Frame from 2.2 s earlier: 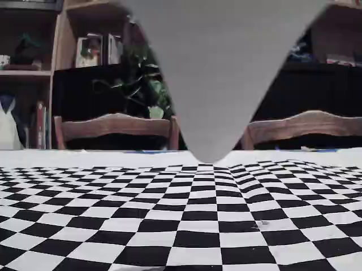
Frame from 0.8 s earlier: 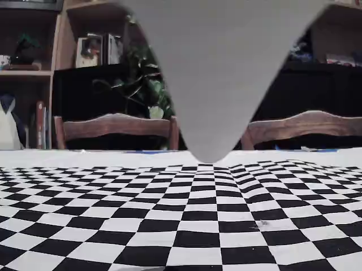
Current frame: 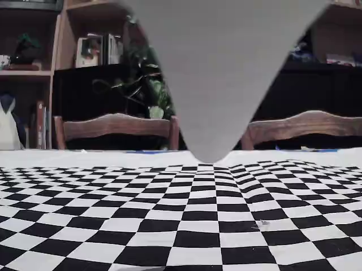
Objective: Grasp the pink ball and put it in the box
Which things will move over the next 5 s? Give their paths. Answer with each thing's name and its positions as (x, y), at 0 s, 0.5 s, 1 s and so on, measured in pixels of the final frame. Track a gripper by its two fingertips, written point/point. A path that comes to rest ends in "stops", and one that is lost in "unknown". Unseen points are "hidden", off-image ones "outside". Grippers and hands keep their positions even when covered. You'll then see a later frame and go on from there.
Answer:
white robot gripper: (204, 158)/(209, 162) (204, 158)/(209, 162) (204, 158)/(209, 162) (204, 158)/(209, 162) (203, 155)/(209, 159) (203, 152)/(208, 156) (203, 150)/(208, 154) outside outside outside outside

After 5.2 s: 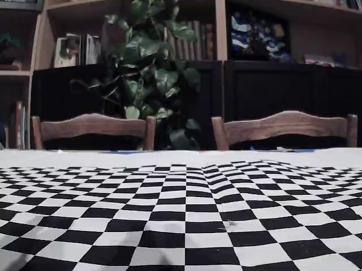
pink ball: hidden hidden hidden hidden hidden hidden (257, 210) (227, 210) (197, 211) (173, 212) (173, 212)
white robot gripper: outside outside outside outside outside outside outside outside outside (107, 12)/(224, 11) (103, 52)/(226, 51)

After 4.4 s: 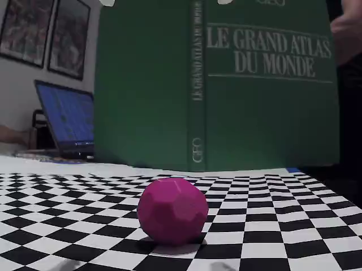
pink ball: (173, 212) (173, 212) (173, 212) (172, 212) (170, 212) (169, 212) (169, 212) (168, 212) (166, 211) stops
white robot gripper: (108, 5)/(223, 3) (104, 44)/(226, 43) (101, 80)/(227, 79) (100, 111)/(228, 112) (96, 152)/(230, 154) (98, 169)/(230, 172) (103, 171)/(228, 173) (108, 173)/(226, 176) (112, 178)/(225, 180) (117, 182)/(223, 184) (118, 192)/(223, 195)

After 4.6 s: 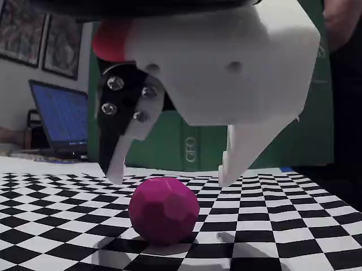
pink ball: (164, 211) (164, 211) (164, 211) (164, 211) (170, 211) (175, 211) (183, 209) (190, 200) (190, 162) (189, 117) (188, 70)
white robot gripper: (118, 182)/(223, 185) (119, 194)/(223, 197) (120, 206)/(223, 209) (120, 218)/(223, 221) (120, 220)/(223, 223) (120, 221)/(223, 225) (134, 224)/(224, 226) (154, 218)/(225, 219) (155, 181)/(223, 181) (155, 136)/(221, 136) (155, 89)/(219, 89)

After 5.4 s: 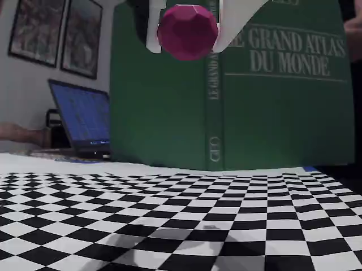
pink ball: (188, 33) (188, 36) (188, 30) (188, 21) (188, 13) (188, 14) (188, 15) (188, 12) (188, 9) (188, 17) (188, 31)
white robot gripper: (156, 51)/(217, 51) (156, 55)/(218, 54) (155, 50)/(218, 49) (154, 42)/(219, 42) (153, 35)/(219, 34) (152, 36)/(221, 36) (152, 37)/(222, 37) (152, 35)/(223, 35) (152, 33)/(223, 32) (152, 41)/(224, 40) (151, 56)/(224, 55)

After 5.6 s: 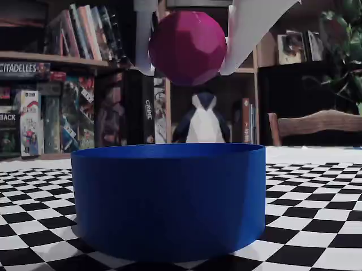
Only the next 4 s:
pink ball: (188, 49) (188, 61) (188, 69) (188, 74) (188, 78) (188, 80) hidden hidden hidden
white robot gripper: (149, 74)/(225, 73) (150, 85)/(223, 85) (151, 94)/(223, 94) (152, 97)/(223, 97) (152, 101)/(222, 101) (147, 80)/(220, 86) (133, 23)/(216, 44) (148, 1)/(210, 22) (183, 3)/(203, 14)

